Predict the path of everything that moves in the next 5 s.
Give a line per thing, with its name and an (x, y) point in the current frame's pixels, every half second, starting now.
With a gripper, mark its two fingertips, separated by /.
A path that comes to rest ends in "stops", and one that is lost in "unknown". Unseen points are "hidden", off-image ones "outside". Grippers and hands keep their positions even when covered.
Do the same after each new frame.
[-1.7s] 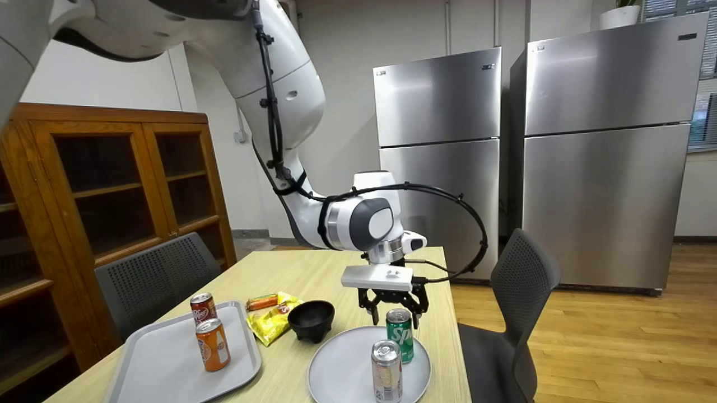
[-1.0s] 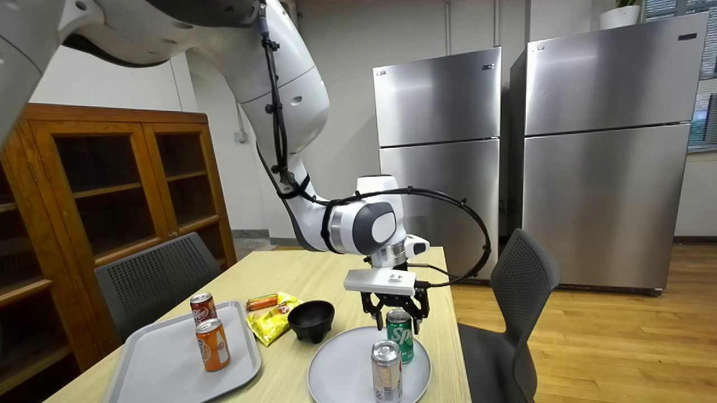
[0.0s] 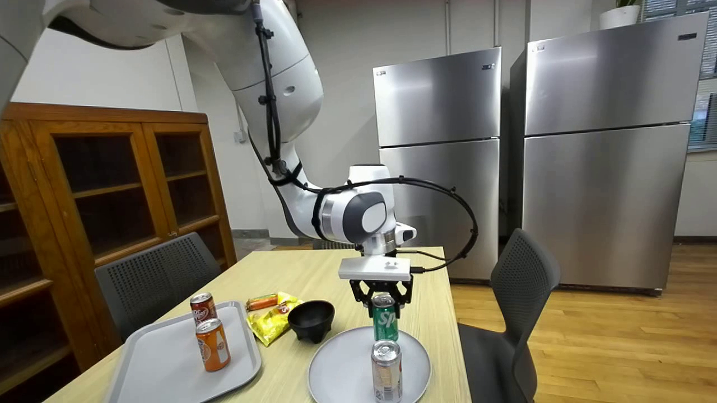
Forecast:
green Sprite can: (385, 320) (359, 301) (328, 289) (287, 286) (246, 285) (213, 288) (180, 292) (155, 310) (146, 328) (149, 336) (156, 336)
gripper: (398, 317)/(374, 317) (374, 291)/(350, 293) (342, 283)/(318, 286) (300, 279)/(276, 284) (258, 276)/(234, 284) (223, 275)/(198, 284) (193, 282)/(167, 292) (167, 298)/(138, 310) (160, 318)/(132, 333) (162, 324)/(135, 337) (168, 324)/(142, 338)

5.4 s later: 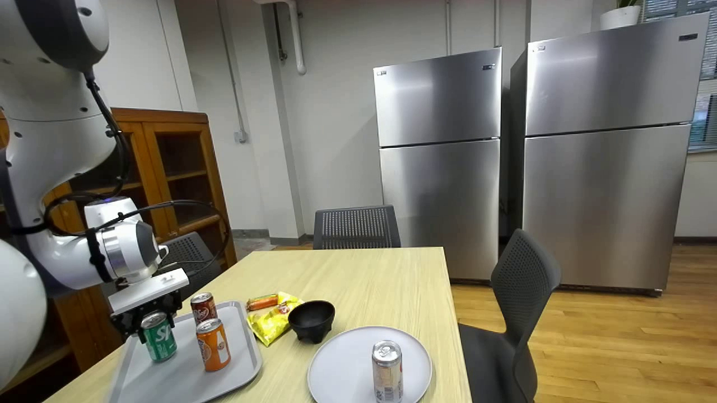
gripper: (171, 325)/(146, 339) (178, 319)/(141, 339) (182, 302)/(145, 322) (199, 286)/(164, 305) (231, 280)/(198, 297) (272, 278)/(238, 295) (313, 284)/(277, 296) (345, 292)/(308, 300) (366, 298)/(327, 303) stops

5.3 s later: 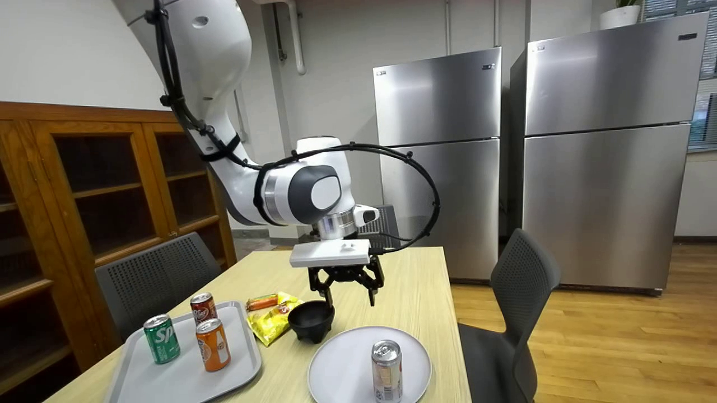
silver soda can: (387, 372) (387, 372) (387, 372) (387, 372) (387, 372) (387, 372) (387, 372) (387, 372) (382, 357) (368, 333) (338, 319)
gripper: (372, 303)/(332, 307) (394, 315)/(352, 316) (405, 332)/(360, 331) (406, 342)/(361, 340) (405, 354)/(360, 353) (404, 364)/(360, 363) (407, 365)/(366, 364) (403, 367)/(374, 367) (398, 354)/(369, 354) (386, 325)/(358, 327) (355, 310)/(327, 315)

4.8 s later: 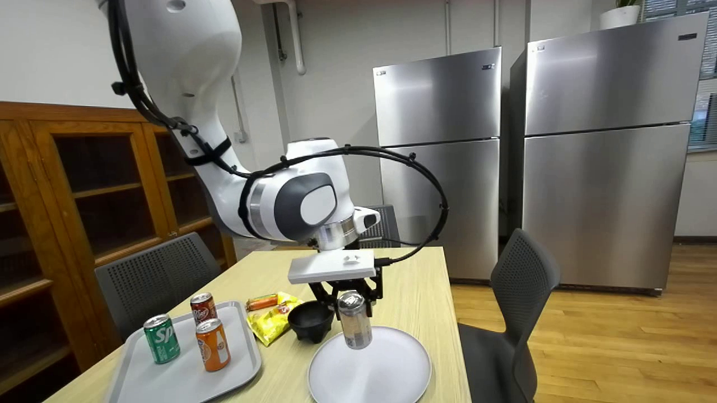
silver soda can: (355, 320) (313, 318) (271, 319) (236, 318) (206, 317) (179, 316) (149, 326) (135, 349) (136, 362) (143, 365) (149, 367)
gripper: (370, 314)/(342, 318) (328, 309)/(301, 316) (284, 308)/(256, 318) (240, 309)/(211, 320) (212, 307)/(182, 319) (195, 305)/(165, 318) (163, 312)/(130, 328) (145, 334)/(110, 352) (154, 348)/(121, 367) (158, 352)/(125, 371) (164, 350)/(133, 369)

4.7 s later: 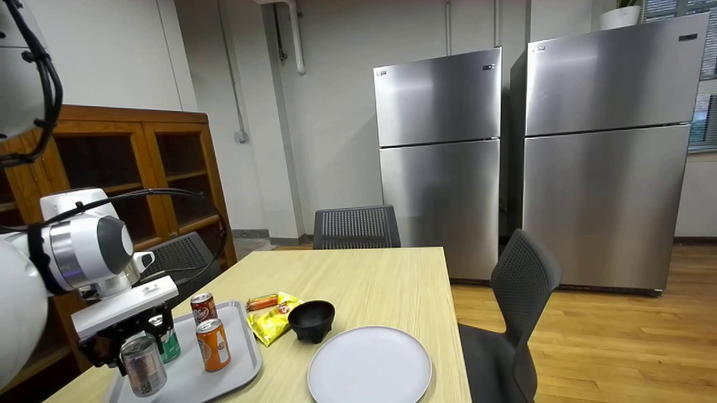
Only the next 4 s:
silver soda can: (145, 365) (150, 369) (155, 373) stops
gripper: (159, 351)/(127, 370) (165, 353)/(134, 372) (170, 358)/(140, 377) (175, 349)/(130, 376) (180, 335)/(135, 359) (185, 312)/(140, 333) (211, 289)/(169, 306) (259, 287)/(219, 298) (288, 286)/(249, 296)

